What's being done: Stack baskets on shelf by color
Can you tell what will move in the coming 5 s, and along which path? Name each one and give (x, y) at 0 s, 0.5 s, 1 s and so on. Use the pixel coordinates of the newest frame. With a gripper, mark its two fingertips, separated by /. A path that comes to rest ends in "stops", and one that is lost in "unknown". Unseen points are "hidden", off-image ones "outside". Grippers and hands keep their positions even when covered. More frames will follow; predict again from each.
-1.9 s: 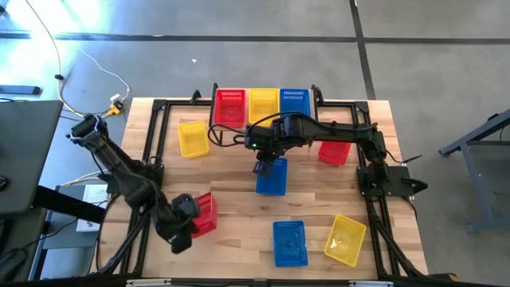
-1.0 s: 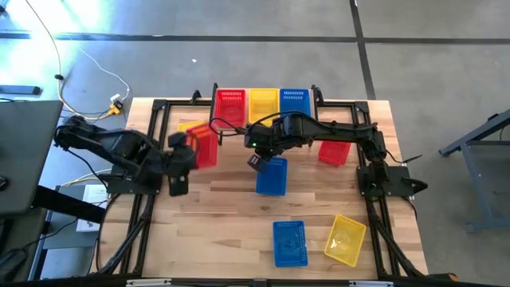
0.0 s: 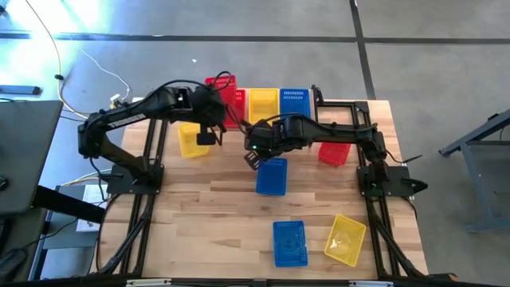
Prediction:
red plastic basket: (221, 98) (228, 99) (228, 99) (229, 101) (230, 103) stops
robot's left gripper: (218, 118)/(218, 118) (224, 120)/(224, 120) (224, 119)/(224, 119) (225, 117)/(225, 119) (226, 113)/(227, 117) (229, 113)/(230, 120) (225, 129)/(226, 135) (226, 139)/(227, 146) (227, 151)/(228, 158) (227, 157)/(228, 164) (227, 156)/(228, 163)
robot's right gripper: (261, 151)/(264, 148) (261, 152)/(265, 149) (261, 152)/(265, 149) (261, 152)/(265, 149) (261, 153)/(265, 150) (262, 164)/(266, 161) (278, 180)/(280, 176) (282, 199)/(284, 194) (313, 206)/(315, 201) (333, 229)/(335, 224) (341, 258)/(343, 250)

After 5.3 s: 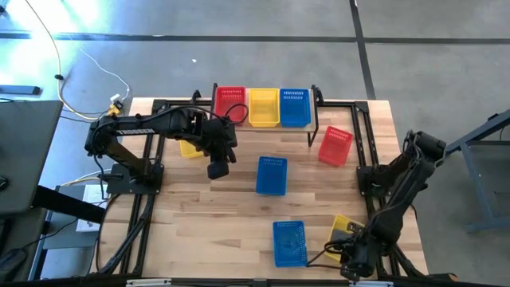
yellow plastic basket: (345, 240) (345, 240) (340, 239) (329, 219) (307, 178) (290, 135) (274, 92) (267, 87) (266, 95) (267, 98) (266, 100)
robot's left gripper: (227, 155)/(228, 162) (227, 155)/(228, 162) (227, 155)/(227, 162) (224, 142)/(223, 149) (216, 127)/(217, 134) (213, 125)/(213, 132) stops
robot's right gripper: (340, 263)/(342, 255) (340, 266)/(342, 259) (336, 261)/(336, 261) (321, 238)/(321, 238) (299, 197)/(299, 197) (284, 151)/(284, 151) (274, 114)/(274, 114) (268, 107)/(268, 107) (268, 119)/(268, 119) stops

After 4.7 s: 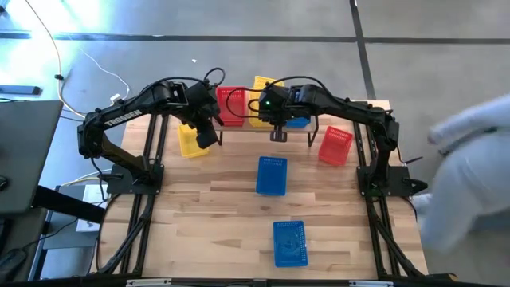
robot's left gripper: (210, 125)/(213, 131) (211, 125)/(213, 131) (211, 125)/(213, 131) (211, 125)/(213, 131) (214, 134)/(215, 141) (215, 139)/(217, 146) (219, 150)/(219, 158) (214, 163)/(213, 170) (210, 166)/(209, 173) stops
robot's right gripper: (270, 118)/(270, 118) (268, 117)/(269, 114) (267, 114)/(268, 109) (266, 112)/(267, 107) (271, 114)/(273, 110) (266, 115)/(269, 111) (272, 140)/(275, 136) (279, 171)/(283, 168) (275, 185)/(279, 181) (295, 186)/(299, 183) (284, 186)/(288, 185)

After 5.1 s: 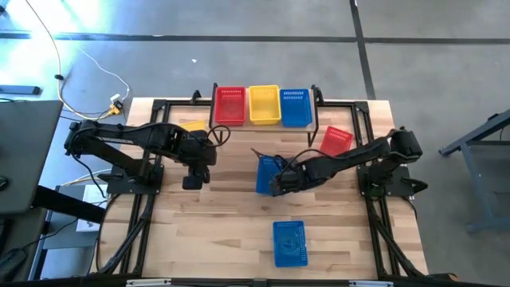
blue plastic basket: (272, 175) (272, 176) (270, 178) (266, 170) (278, 132) (293, 103) (298, 98) (295, 100) (294, 103) stops
robot's right gripper: (282, 186)/(286, 185) (282, 186)/(285, 185) (285, 186)/(285, 186) (281, 177)/(281, 177) (286, 142)/(286, 142) (310, 110)/(310, 110) (314, 105)/(314, 105) (310, 109)/(310, 109) (307, 110)/(307, 110) (307, 109)/(311, 109) (307, 107)/(311, 107)

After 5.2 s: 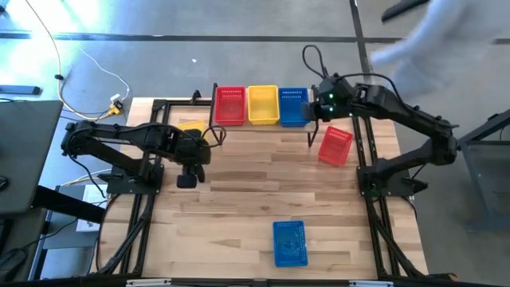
yellow plastic basket: (194, 139) (194, 139) (194, 139) (194, 139) (194, 139) (193, 140) (188, 132) (197, 126) (216, 137) (230, 149) (237, 155)
robot's left gripper: (202, 161)/(202, 168) (195, 155)/(195, 162) (194, 151)/(195, 158) (193, 150)/(194, 157) (192, 153)/(192, 155) (190, 157)/(190, 157) (186, 152)/(186, 152) (188, 146)/(188, 146) (206, 156)/(206, 156) (218, 169)/(218, 169) (221, 171)/(221, 171)
robot's right gripper: (304, 114)/(308, 114) (296, 118)/(300, 117) (296, 117)/(299, 115) (296, 118)/(299, 116) (296, 118)/(299, 116) (296, 117)/(299, 116) (297, 118)/(300, 117) (294, 127)/(298, 126) (290, 136)/(294, 136) (265, 150)/(269, 150) (250, 162)/(254, 163)

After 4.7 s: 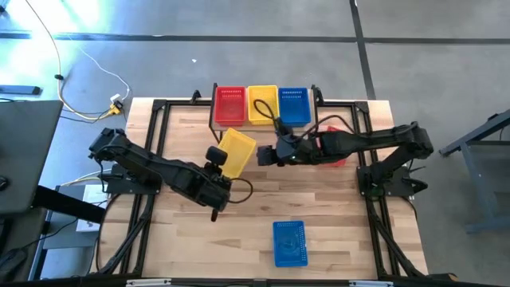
yellow plastic basket: (234, 153) (238, 156) (239, 158) (238, 159) (237, 161) (240, 163) (249, 169) (251, 158) (260, 123) (269, 93) (270, 84)
robot's left gripper: (219, 170)/(219, 170) (221, 172)/(221, 172) (223, 172)/(223, 172) (225, 175)/(225, 175) (228, 176)/(227, 178) (227, 178)/(224, 185) (223, 178)/(219, 186) (220, 164)/(218, 172) (215, 147)/(214, 156) (213, 138)/(214, 146) (212, 134)/(214, 142)
robot's right gripper: (258, 155)/(261, 155) (248, 164)/(252, 164) (251, 163)/(254, 164) (248, 164)/(251, 165) (249, 164)/(249, 164) (254, 162)/(254, 162) (262, 170)/(262, 170) (265, 154)/(265, 154) (275, 118)/(275, 118) (287, 85)/(287, 85) (282, 84)/(282, 84)

